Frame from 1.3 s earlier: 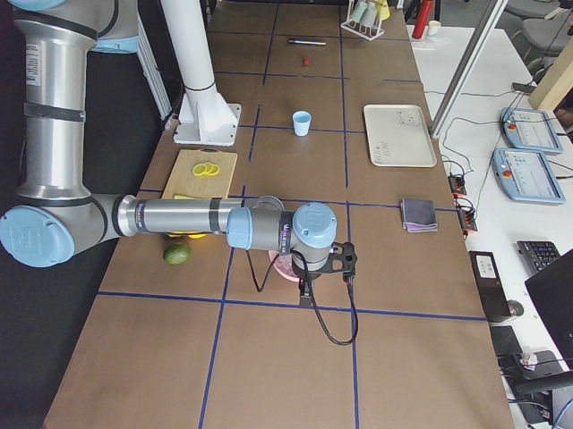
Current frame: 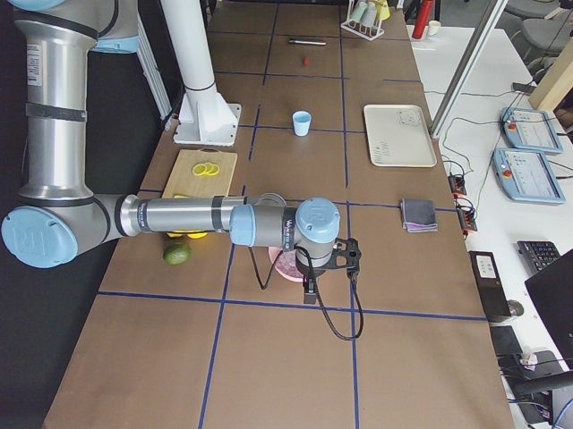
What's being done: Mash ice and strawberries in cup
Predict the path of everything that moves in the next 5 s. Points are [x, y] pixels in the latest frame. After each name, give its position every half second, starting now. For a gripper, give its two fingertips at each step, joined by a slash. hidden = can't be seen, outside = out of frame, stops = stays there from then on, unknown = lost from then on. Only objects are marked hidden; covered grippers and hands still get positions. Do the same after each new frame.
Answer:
clear ice cube: [290, 255] [290, 255] [290, 255] [290, 255] [290, 255] [290, 255] [290, 255] [290, 255] [291, 252] [293, 248] [298, 235]
robot's right gripper: [310, 264]/[309, 296] [318, 252]/[320, 284] [320, 216]/[321, 244] [312, 211]/[310, 237] [305, 218]/[300, 241] [300, 227]/[296, 246] [298, 233]/[293, 252] [296, 234]/[292, 253] [296, 237]/[292, 255] [295, 243]/[294, 250] [302, 232]/[301, 238]

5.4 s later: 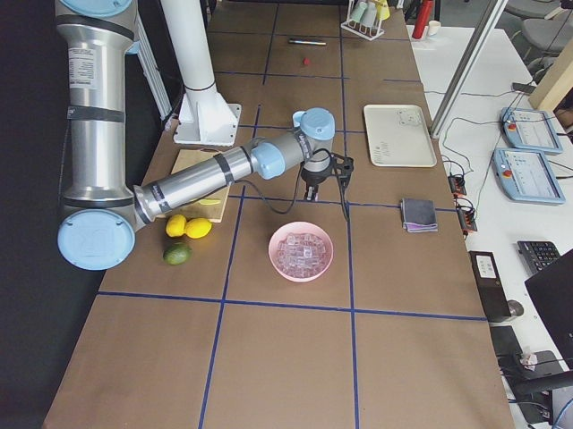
clear ice cube: [310, 199] [311, 162] [311, 126] [308, 118] [305, 113] [302, 114] hidden hidden hidden hidden hidden
robot's right gripper: [312, 197]/[311, 202] [315, 144]/[314, 149] [313, 110]/[312, 114] [310, 109]/[309, 113] [304, 109]/[303, 113] [303, 110]/[301, 114] [306, 103]/[302, 115] [307, 103]/[303, 116] [314, 108]/[309, 124] [321, 134]/[319, 154] [314, 183]/[317, 206]

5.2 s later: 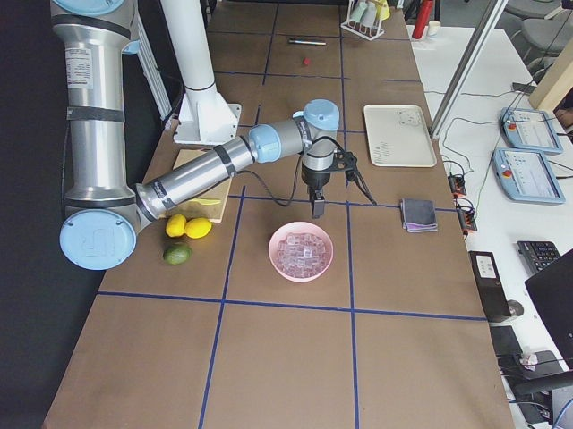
clear ice cube: [305, 267] [305, 267] [305, 267] [305, 267] [305, 267] [304, 265] [299, 257] [294, 248] [295, 224] [299, 181] [303, 138]
robot's right gripper: [311, 194]/[315, 217] [309, 232]/[314, 256] [305, 245]/[309, 267] [300, 247]/[305, 268] [298, 251]/[302, 269] [299, 254]/[302, 269] [300, 257]/[301, 265] [292, 255]/[293, 260] [295, 219]/[295, 225] [314, 154]/[314, 159] [306, 113]/[305, 117]

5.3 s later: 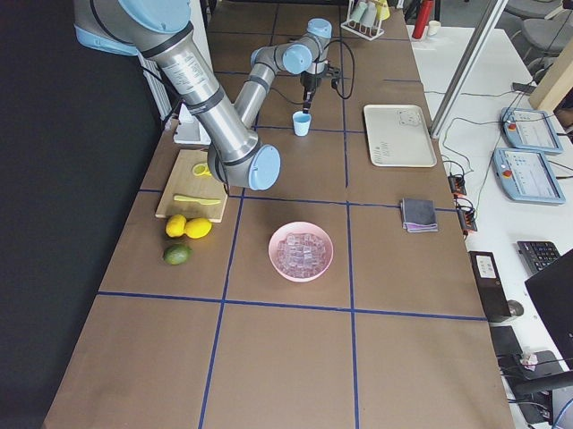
robot's right gripper: [305, 108]/[304, 111] [302, 109]/[302, 112] [304, 111]/[304, 114] [304, 111]/[304, 115] [305, 107]/[304, 117] [315, 96]/[313, 110] [325, 114]/[324, 131] [326, 158]/[329, 178] [320, 201]/[325, 223] [314, 228]/[319, 251] [310, 235]/[315, 258]

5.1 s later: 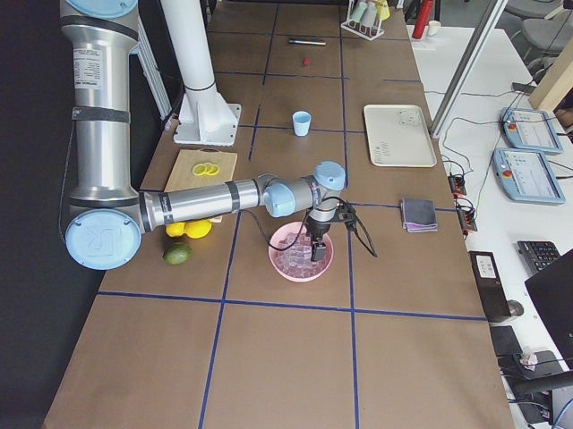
clear ice cube: [313, 259] [313, 259] [313, 259] [314, 259] [314, 259] [318, 234] [323, 203] [324, 166] [316, 123] [303, 109] [302, 110]
robot's left gripper: outside outside outside outside outside outside outside outside/[331, 1] [330, 1]/[329, 8] [329, 5]/[328, 11] [329, 5]/[328, 12]
robot's right gripper: [309, 237]/[314, 259] [307, 239]/[311, 261] [304, 238]/[308, 259] [306, 239]/[310, 260] [307, 242]/[310, 261] [308, 249]/[309, 254] [314, 220]/[315, 225] [327, 155]/[328, 160] [315, 117]/[315, 121] [302, 105]/[302, 109] [303, 107]/[302, 110]

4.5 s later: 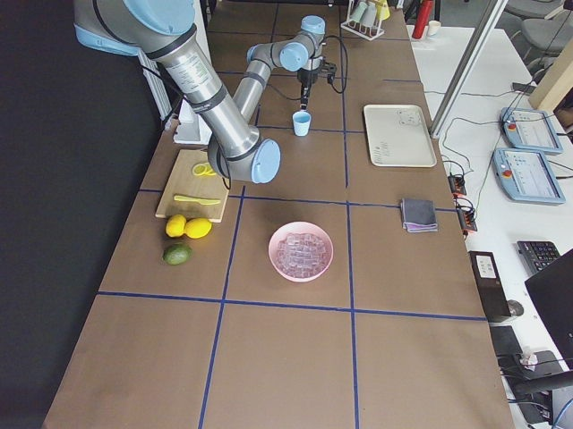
robot's left gripper: [329, 5]/[328, 11] [329, 5]/[328, 12] [329, 7]/[327, 14] [328, 9]/[327, 16] [323, 24]/[323, 33] [314, 41]/[315, 49] [310, 49]/[310, 58] [307, 53]/[308, 63] [306, 55]/[306, 64] stops
robot's right gripper: [303, 105]/[302, 109] [302, 106]/[302, 110] [304, 107]/[303, 112] [305, 105]/[303, 114] [318, 100]/[315, 114] [331, 118]/[332, 134] [344, 142]/[348, 160] [346, 156]/[352, 175] stops

